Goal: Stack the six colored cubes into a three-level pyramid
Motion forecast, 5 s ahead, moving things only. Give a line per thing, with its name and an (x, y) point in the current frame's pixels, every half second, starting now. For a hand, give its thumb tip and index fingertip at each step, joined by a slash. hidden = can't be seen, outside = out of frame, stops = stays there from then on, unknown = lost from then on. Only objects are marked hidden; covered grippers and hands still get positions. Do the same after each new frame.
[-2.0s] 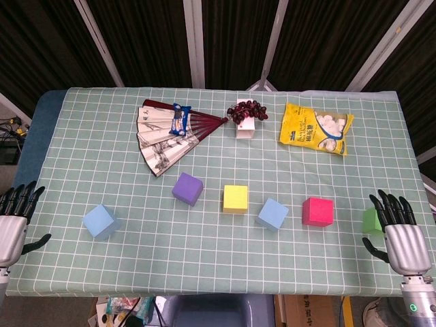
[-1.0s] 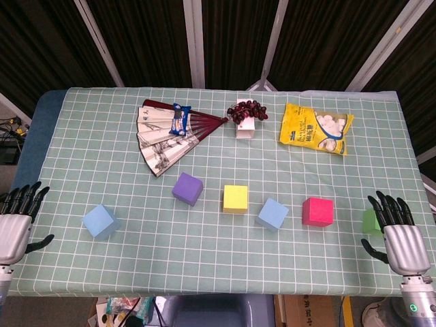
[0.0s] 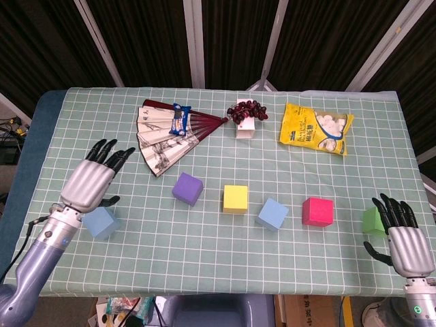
purple cube: (187, 189) (187, 189) (187, 189) (187, 189) (190, 189) (196, 189) (204, 194) (206, 197) (207, 198) stops
left hand: (119, 198)/(134, 149) (151, 196)/(174, 153) (165, 201)/(188, 161) (176, 203)/(201, 166) (183, 200)/(204, 162) (191, 199)/(206, 159) (200, 204)/(215, 163) (202, 208)/(217, 166) (204, 209)/(219, 167) (206, 209)/(220, 167) (208, 209)/(222, 166)

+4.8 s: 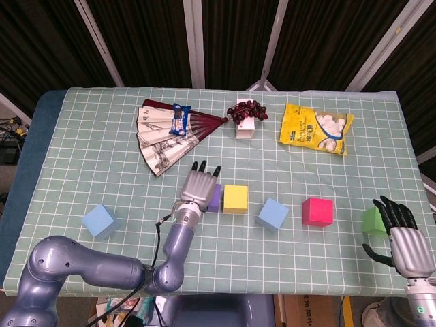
left hand: (206, 209)/(221, 166) (209, 210)/(223, 167) (213, 211)/(227, 168) (214, 212)/(227, 169) (213, 212)/(227, 170) (198, 201)/(211, 154) (143, 196)/(148, 146) (103, 219)/(97, 171) (87, 227)/(77, 178) (86, 224)/(75, 175) (84, 222)/(72, 173)
right hand: (363, 245)/(373, 200) (363, 245)/(373, 200) (363, 245)/(373, 200) (363, 245)/(373, 200) (363, 245)/(373, 200) (364, 245)/(374, 200) (365, 245)/(375, 200) (357, 244)/(365, 199) (323, 244)/(325, 199) (278, 241)/(276, 196) (258, 231)/(256, 189)

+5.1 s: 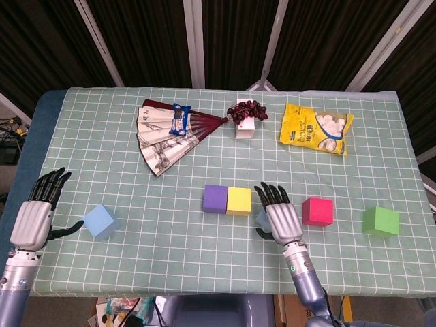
light blue cube: (272, 215) (277, 213) (277, 209) (278, 209) (278, 207) (274, 205) (269, 204) (265, 204) (263, 203) stops
right hand: (257, 228)/(255, 187) (270, 225)/(269, 185) (274, 219)/(272, 183) (273, 220)/(272, 185) (274, 218)/(274, 182) (272, 216)/(269, 180) (268, 215)/(262, 180) (263, 215)/(257, 180) (262, 214)/(255, 179) (260, 214)/(253, 180) (258, 215)/(251, 180)

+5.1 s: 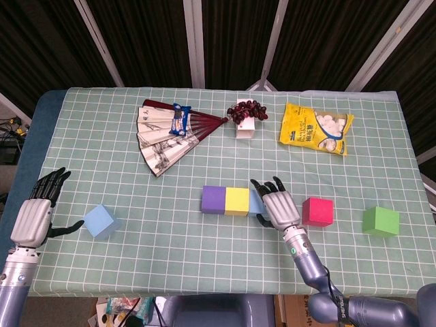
pink-red cube: (317, 212) (317, 212) (317, 212) (317, 212) (319, 212) (322, 211) (322, 210) (318, 207) (306, 203) (295, 192) (277, 187)
right hand: (258, 215)/(251, 180) (258, 217)/(251, 183) (274, 218)/(269, 182) (290, 223)/(286, 187) (306, 222)/(303, 186) (316, 223)/(315, 188) (322, 222)/(321, 187) (319, 219)/(317, 182) (308, 215)/(306, 176) (296, 204)/(296, 164) (276, 199)/(276, 159)

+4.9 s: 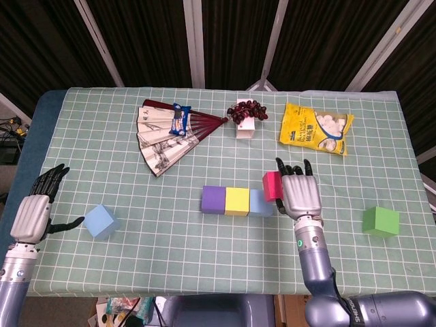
pink-red cube: (278, 186) (271, 189) (264, 193) (258, 194) (253, 196) (251, 197) stops
left hand: (84, 217)/(69, 168) (80, 213)/(65, 161) (82, 213)/(66, 161) (80, 212)/(63, 160) stops
right hand: (278, 199)/(277, 158) (269, 202)/(270, 161) (262, 205)/(266, 165) (255, 206)/(261, 166) (250, 208)/(256, 169) (248, 209)/(253, 169) stops

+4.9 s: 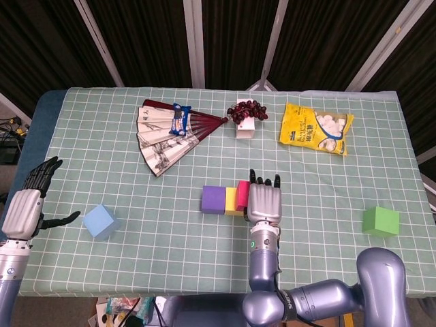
left hand: (80, 213)/(62, 161) (80, 213)/(62, 161) (80, 213)/(62, 161) (80, 213)/(63, 161) (80, 213)/(63, 162) (81, 215)/(65, 163) (82, 217)/(69, 166) (87, 221)/(78, 171) (89, 224)/(88, 175) (79, 228)/(89, 181) (78, 230)/(96, 186)
right hand: (246, 208)/(252, 170) (246, 208)/(252, 170) (246, 209)/(252, 170) (245, 211)/(251, 173) (251, 216)/(255, 177) (269, 218)/(273, 177) (300, 214)/(306, 174) (337, 213)/(343, 172) (363, 222)/(372, 182) (361, 224)/(369, 184) (359, 225)/(367, 185)

